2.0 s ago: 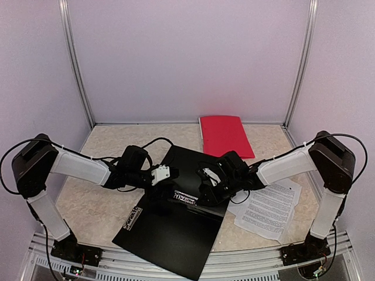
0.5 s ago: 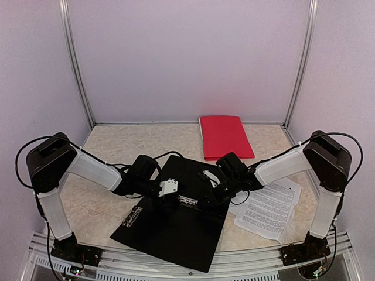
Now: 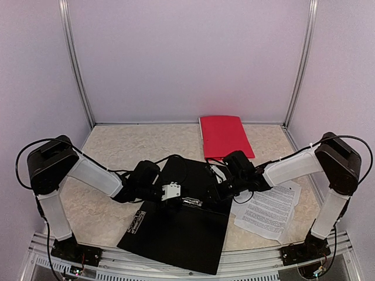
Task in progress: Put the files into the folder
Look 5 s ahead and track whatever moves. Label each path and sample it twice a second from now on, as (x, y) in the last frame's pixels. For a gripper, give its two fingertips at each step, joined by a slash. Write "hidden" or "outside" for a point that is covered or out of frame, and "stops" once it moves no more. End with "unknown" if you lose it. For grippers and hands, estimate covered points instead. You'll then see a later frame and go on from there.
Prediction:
black folder: (181, 212) (185, 212) (186, 212) (188, 212) (191, 211) (191, 212) (191, 212) (188, 212) (183, 213) (179, 214) (179, 210)
robot's left gripper: (181, 199)/(181, 202) (185, 200)/(185, 203) (185, 200)/(185, 203) (185, 200)/(185, 203) (185, 200)/(185, 203) (183, 202)/(183, 204) (183, 203)/(183, 204) (184, 202)/(184, 204) (177, 182)/(182, 207) (158, 189)/(171, 209) (156, 190)/(172, 208)
robot's right gripper: (200, 199)/(205, 198) (198, 199)/(203, 198) (202, 205)/(205, 204) (203, 204)/(203, 204) (204, 201)/(204, 201) (200, 200)/(200, 200) (201, 199)/(201, 199) (199, 194)/(199, 194) (197, 190)/(197, 190) (173, 180)/(176, 179) (187, 184)/(195, 181)

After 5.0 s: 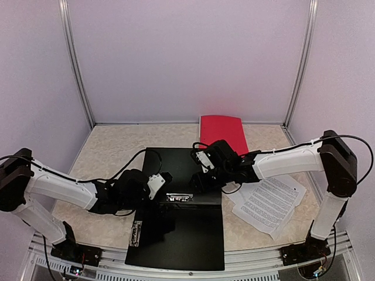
printed paper sheets: (270, 203) (270, 203) (270, 203) (270, 203) (270, 203) (270, 203) (270, 203) (270, 203) (269, 202) (263, 201) (258, 199)
robot's left gripper: (157, 189)/(173, 207) (180, 184)/(197, 202) (160, 183)/(180, 196) (142, 184)/(165, 192) (135, 174)/(159, 180) (149, 159)/(173, 165) (200, 159)/(221, 166) (215, 181)/(234, 190) (205, 182)/(223, 191) (203, 178)/(221, 187) (201, 178)/(219, 186)
robot's right gripper: (189, 185)/(198, 182) (202, 191)/(209, 189) (202, 193)/(208, 192) (201, 193)/(207, 192) (200, 191)/(210, 188) (227, 179)/(245, 176) (266, 187)/(282, 194) (271, 206)/(288, 213) (269, 217)/(284, 224) (273, 222)/(282, 225) (277, 215)/(277, 215)

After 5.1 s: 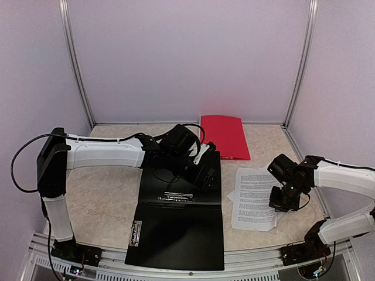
printed paper sheets: (256, 198) (258, 176) (228, 145) (207, 154) (192, 175) (188, 174) (185, 174) (184, 173) (183, 175) stops
robot's left gripper: (201, 177)/(219, 185) (185, 164)/(205, 169) (158, 150)/(181, 153) (134, 151)/(158, 151) (130, 153)/(154, 154) (129, 152)/(153, 152) (128, 152)/(152, 153) (125, 154)/(150, 156) (123, 155)/(148, 157) (121, 156)/(145, 157) (132, 162)/(155, 162)
robot's right gripper: (276, 209)/(276, 209) (272, 174)/(272, 174) (240, 145)/(240, 145) (211, 160)/(211, 160) (209, 173)/(209, 173) (209, 175)/(210, 172) (207, 169)/(208, 164) (203, 165)/(205, 157) (201, 164)/(202, 154) (202, 173)/(206, 152) (205, 173)/(217, 154)

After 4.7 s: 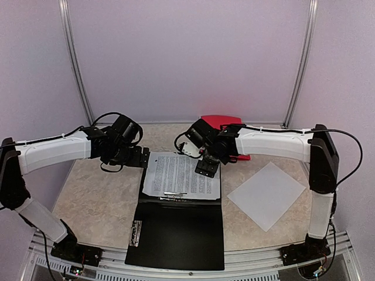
robot's left gripper: (123, 159)/(147, 160) (138, 167)/(160, 167) (151, 170)/(172, 169) (156, 174)/(176, 173) (155, 179)/(176, 178) (151, 184)/(172, 183) (150, 181)/(171, 180) (149, 178)/(168, 177) (152, 193)/(165, 191) (155, 197)/(168, 195) (155, 198)/(168, 196)
robot's right gripper: (203, 170)/(211, 149) (203, 178)/(216, 161) (201, 186)/(212, 172) (202, 194)/(209, 180) (200, 197)/(204, 184) (201, 196)/(206, 180) (197, 188)/(205, 172) (191, 182)/(201, 172) (196, 187)/(205, 179) (195, 186)/(204, 179) (198, 196)/(206, 188)

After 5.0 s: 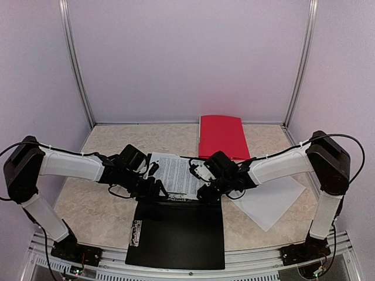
robot's left gripper: (155, 198)/(168, 196) (156, 198)/(168, 196) (157, 198)/(170, 196) (159, 199)/(172, 196) (159, 198)/(172, 195) (164, 192)/(176, 190) (172, 192)/(185, 190) (172, 184)/(185, 183) (160, 181)/(174, 178) (150, 177)/(164, 172) (146, 184)/(158, 180)
robot's right gripper: (198, 197)/(206, 189) (198, 196)/(205, 189) (198, 196)/(205, 188) (199, 196)/(205, 189) (199, 197)/(206, 189) (199, 197)/(206, 189) (199, 197)/(206, 189) (198, 198)/(206, 187) (195, 189)/(204, 178) (179, 188)/(188, 180) (177, 195)/(184, 191)

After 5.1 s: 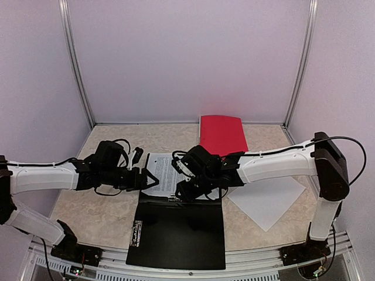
printed paper sheets: (182, 176) (182, 176) (182, 176) (182, 176) (182, 176) (179, 179) (175, 182) stops
robot's left gripper: (147, 184)/(158, 181) (155, 182)/(164, 189) (161, 183)/(169, 194) (160, 185)/(167, 196) (160, 185)/(167, 196) (161, 186)/(168, 197) (164, 188)/(170, 201) (164, 193)/(170, 206) (166, 201)/(171, 213) (171, 202)/(173, 209) (171, 202)/(173, 208)
robot's right gripper: (176, 195)/(183, 192) (176, 196)/(182, 193) (177, 198)/(182, 196) (177, 200)/(182, 198) (177, 198)/(181, 196) (180, 197)/(182, 196) (182, 195)/(182, 195) (183, 196)/(183, 196) stops

